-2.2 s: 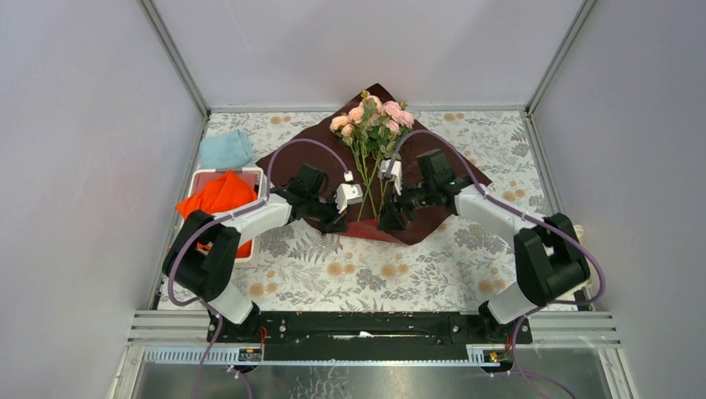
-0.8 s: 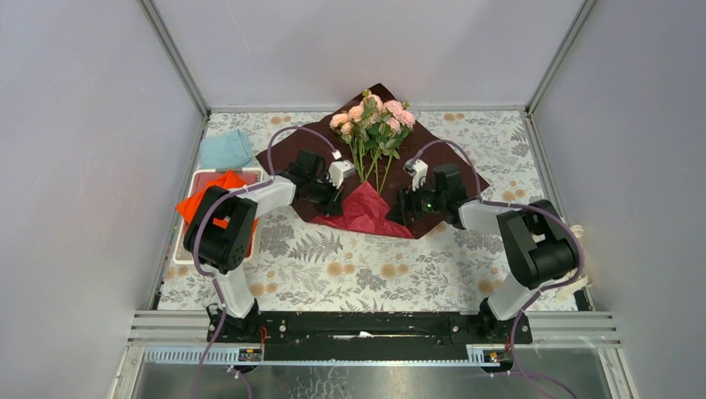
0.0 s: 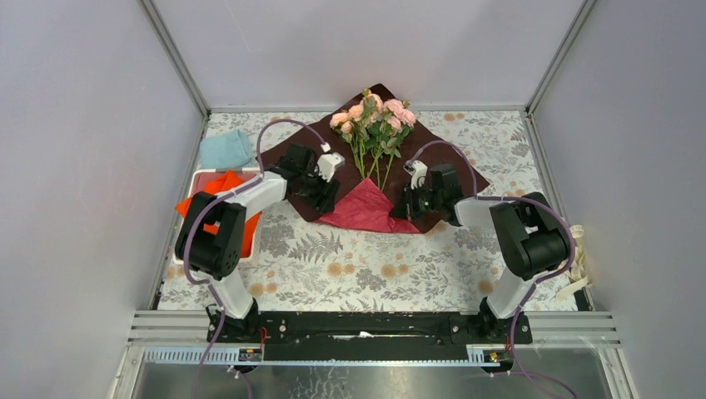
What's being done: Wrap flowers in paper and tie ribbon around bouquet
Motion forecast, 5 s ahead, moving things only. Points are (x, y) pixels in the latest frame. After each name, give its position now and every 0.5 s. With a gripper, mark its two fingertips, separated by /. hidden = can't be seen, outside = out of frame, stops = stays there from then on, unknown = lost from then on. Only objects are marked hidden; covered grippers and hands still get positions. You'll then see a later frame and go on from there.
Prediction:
robot's left gripper: (324, 200)/(336, 211) (310, 205)/(320, 215) (348, 223)/(351, 227) (344, 223)/(346, 227) (342, 223)/(345, 227) (313, 226)/(317, 230) (363, 195)/(366, 201) (370, 206)/(375, 211) (370, 207)/(375, 212) (370, 204)/(376, 209) (379, 201)/(386, 207)
robot's right gripper: (389, 215)/(389, 215) (394, 209)/(394, 209) (395, 209)/(395, 209) (402, 203)/(412, 202) (394, 223)/(394, 223) (408, 225)/(408, 225) (411, 222)/(411, 222) (425, 217)/(437, 221) (419, 222)/(433, 235) (426, 225)/(426, 225) (429, 215)/(429, 215)

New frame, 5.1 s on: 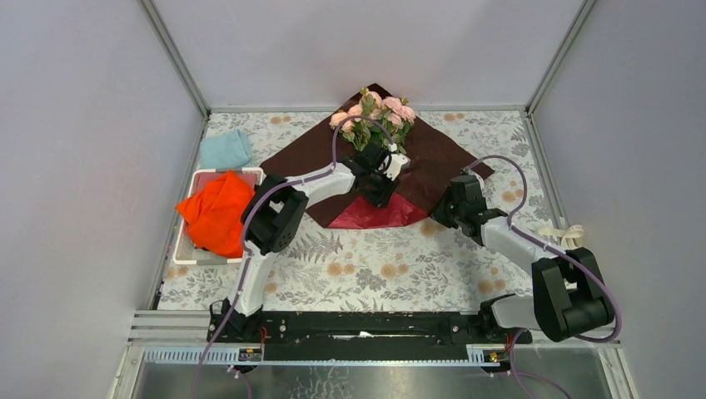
pink flower bunch: (373, 141) (373, 141) (373, 141) (373, 141) (373, 141) (373, 141) (374, 141) (376, 142) (379, 142) (389, 143) (391, 143)
robot's left gripper: (380, 201)/(387, 206) (381, 201)/(388, 207) (381, 201)/(388, 207) (381, 200)/(388, 205) (380, 199)/(387, 205) (380, 199)/(387, 204) (372, 192)/(386, 203) (357, 200)/(374, 211) (373, 210)/(383, 215) (380, 211)/(380, 211) (379, 210)/(382, 211)
robot's right gripper: (428, 214)/(430, 215) (412, 216)/(425, 229) (423, 216)/(424, 217) (412, 197)/(412, 197) (406, 217)/(423, 222) (402, 210)/(412, 216) (415, 215)/(415, 216) (419, 217)/(419, 217) (417, 216)/(417, 216) (415, 211)/(415, 211) (406, 210)/(406, 209)

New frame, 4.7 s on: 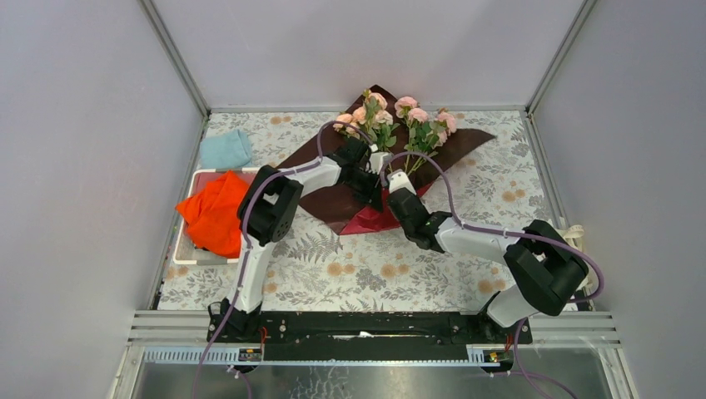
brown and red wrapping paper: (376, 163) (369, 163) (362, 164) (357, 164) (357, 164) (356, 164) (351, 165) (347, 166) (346, 168) (343, 171) (346, 187)
pink flower bunch: (393, 143) (389, 143) (386, 143) (383, 142) (382, 142) (380, 142) (376, 142) (371, 142) (370, 143) (367, 145) (371, 159)
robot's left gripper: (381, 210)/(381, 210) (371, 204)/(381, 206) (363, 162)/(382, 168) (405, 160)/(421, 170) (406, 156)/(426, 166) (409, 162)/(409, 162) (364, 182)/(364, 182) (363, 183)/(363, 183) (360, 185)/(360, 185) (359, 189)/(359, 189) (358, 194)/(358, 194)
robot's right gripper: (411, 211)/(412, 211) (402, 209)/(402, 208) (399, 214)/(399, 214) (398, 216)/(398, 215) (398, 216)/(399, 216) (399, 216)/(399, 215) (392, 224)/(399, 207) (380, 213)/(392, 199) (386, 225)/(389, 225) (391, 204)/(406, 207) (386, 202)/(386, 202)

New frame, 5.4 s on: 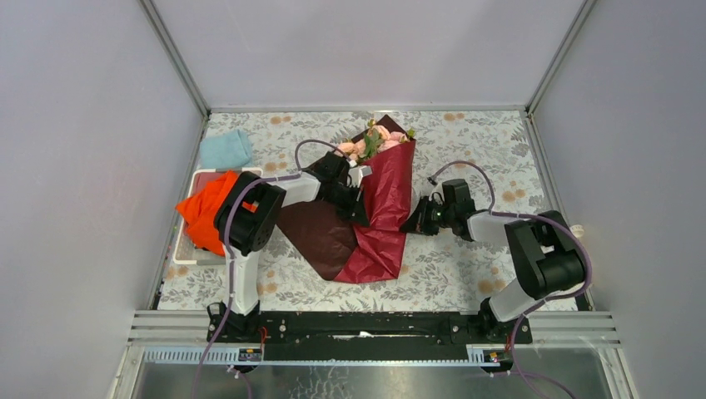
robot's left gripper: (368, 225)/(368, 225) (363, 228)/(363, 228) (352, 213)/(358, 213) (360, 200)/(361, 202) (370, 236)/(371, 238) (366, 263)/(366, 264) (363, 259)/(363, 261) (358, 255)/(359, 256) stops
robot's right gripper: (402, 229)/(402, 230) (396, 212)/(402, 212) (381, 265)/(382, 265) (382, 264)/(383, 264) (381, 263)/(382, 263) (380, 261)/(381, 262) (375, 263)/(375, 263) (389, 283)/(390, 284) (394, 223)/(409, 229) (401, 192)/(404, 194) (412, 161)/(413, 162)

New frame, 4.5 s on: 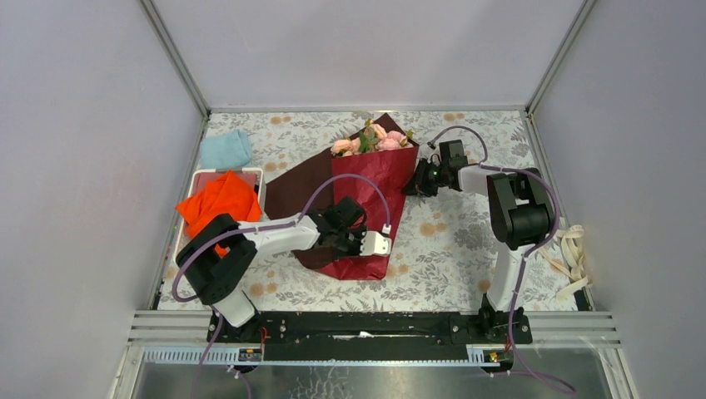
robot's left gripper: (356, 255)/(355, 258) (355, 255)/(355, 257) (356, 255)/(355, 257) (352, 250)/(352, 255) (339, 273)/(339, 276) (321, 277)/(320, 279) (290, 205)/(303, 215) (329, 186)/(344, 204) (342, 191)/(357, 199) (345, 191)/(345, 191) (341, 197)/(341, 197)
robot's right gripper: (402, 191)/(405, 193) (412, 161)/(413, 161) (380, 208)/(383, 209) (370, 249)/(371, 249) (371, 249)/(372, 249) (373, 248)/(375, 248) (374, 246)/(376, 246) (373, 239)/(376, 240) (373, 239)/(376, 239) (377, 216)/(392, 218) (387, 192)/(398, 198)

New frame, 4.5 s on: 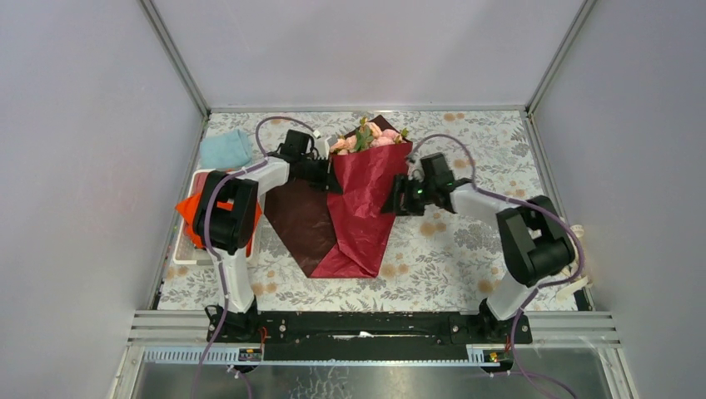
brown and red wrapping paper: (341, 201) (351, 200) (362, 199) (373, 198) (373, 198) (373, 198) (374, 198) (382, 198) (389, 198) (394, 198) (396, 196)
pink flower bunch: (366, 171) (378, 170) (390, 169) (402, 168) stops
robot's left gripper: (345, 192)/(345, 192) (341, 197)/(341, 197) (361, 193)/(361, 193) (368, 193)/(368, 193) (362, 190)/(372, 190) (295, 191)/(320, 184) (304, 193)/(326, 183) (325, 201)/(336, 194) (356, 190)/(356, 190) (387, 196)/(387, 196) (384, 207)/(384, 207)
robot's right gripper: (380, 211)/(395, 214) (387, 191)/(397, 197) (419, 194)/(419, 194) (428, 180)/(431, 181) (372, 210)/(372, 210) (373, 209)/(373, 209) (373, 209)/(373, 209) (374, 209)/(374, 209) (373, 209)/(373, 209) (371, 203)/(372, 203) (395, 184)/(397, 186)

